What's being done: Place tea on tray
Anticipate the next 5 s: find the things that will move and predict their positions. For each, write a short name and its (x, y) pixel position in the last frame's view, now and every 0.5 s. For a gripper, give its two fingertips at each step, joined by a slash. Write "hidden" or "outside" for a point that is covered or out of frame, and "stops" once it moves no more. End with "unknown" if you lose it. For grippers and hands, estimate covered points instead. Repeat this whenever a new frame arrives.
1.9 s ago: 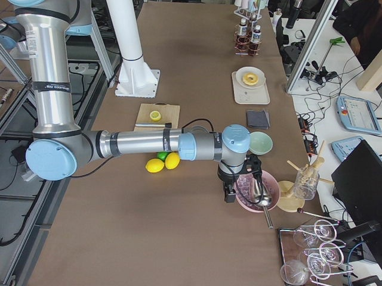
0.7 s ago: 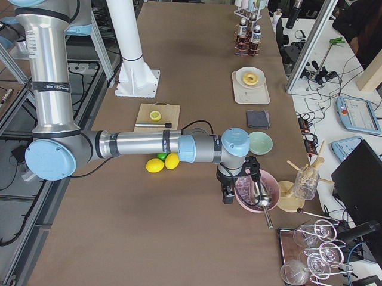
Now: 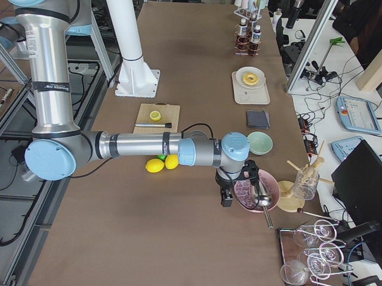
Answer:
robot's left gripper: outside outside outside outside outside outside outside outside outside (230, 5)/(229, 12) (237, 17)/(236, 23)
robot's right gripper: (220, 182)/(224, 203) (222, 179)/(226, 199) (221, 175)/(225, 196) stops

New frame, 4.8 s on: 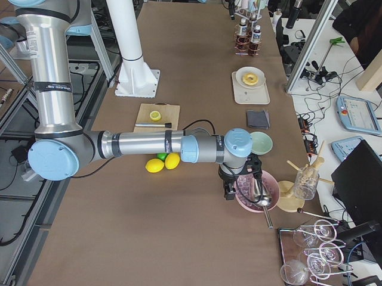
tea bottle with white cap: (242, 36) (242, 36) (242, 36) (242, 36) (242, 36) (242, 36) (242, 35) (243, 30) (243, 26) (242, 19) (238, 16)
robot's left gripper: (233, 13)/(232, 19) (239, 19)/(239, 25) (241, 17)/(240, 24) (242, 18)/(241, 24) (243, 18)/(243, 25) (244, 19)/(243, 25) (243, 20)/(243, 25) (243, 22)/(243, 24) (246, 14)/(246, 16) (245, 2)/(245, 4) outside

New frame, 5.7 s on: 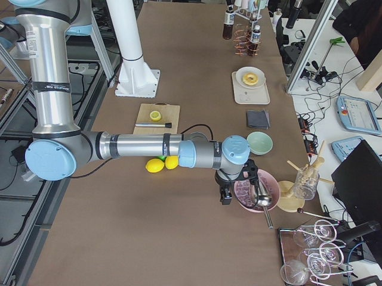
tea bottle with white cap: (229, 24) (219, 43) (210, 62) (209, 69) (208, 73) stops
robot's left gripper: (225, 17)/(226, 20) (217, 34)/(218, 37) (211, 46)/(212, 49) (209, 56)/(210, 60) (208, 59)/(209, 62) (209, 60)/(209, 64) (209, 57)/(210, 64) (221, 43)/(222, 52) (228, 37)/(228, 44) (227, 30)/(228, 38) (230, 9)/(229, 17)
robot's right gripper: (219, 180)/(222, 200) (220, 179)/(223, 200) (220, 178)/(224, 199) (221, 178)/(225, 199) (221, 178)/(225, 198) (221, 177)/(225, 198) (222, 177)/(226, 198) (225, 176)/(229, 196) (228, 174)/(233, 195) (231, 173)/(235, 193) (232, 170)/(236, 190)

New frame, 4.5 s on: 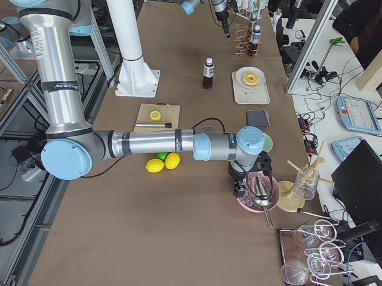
robot's left gripper: (227, 30)/(228, 38) (230, 8)/(229, 16) outside outside stops
robot's right gripper: (231, 173)/(235, 193) (232, 170)/(236, 190) (236, 158)/(240, 178) (237, 120)/(240, 137) (230, 75)/(231, 90) (220, 55)/(220, 68) (210, 51)/(211, 61) (205, 53)/(206, 62) (208, 54)/(210, 63) (208, 56)/(209, 64) (208, 59)/(209, 65)

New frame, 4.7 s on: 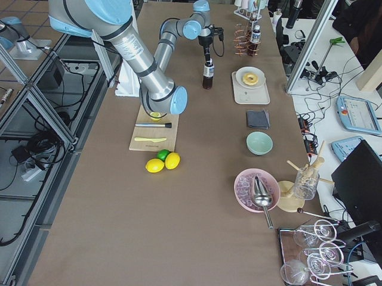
tea bottle with white cap: (208, 74) (208, 74) (208, 74) (211, 69) (221, 68) (237, 72) (254, 77) (256, 81) (256, 84) (256, 87) (256, 88)
robot's right gripper: (208, 58)/(209, 65) (208, 59)/(209, 65) (208, 60)/(209, 65) (210, 58)/(210, 61) (218, 51)/(218, 54) (239, 55)/(239, 59) (258, 61)/(259, 65) (260, 68)/(261, 71) (260, 70)/(260, 73) (257, 71)/(258, 75) (256, 70)/(257, 76)

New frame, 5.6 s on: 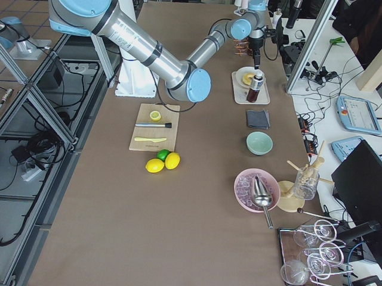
robot's right gripper: (255, 61)/(257, 70) (241, 54)/(243, 62) (232, 94)/(237, 103) (223, 147)/(231, 162) (214, 178)/(218, 199) (212, 182)/(216, 204) stops

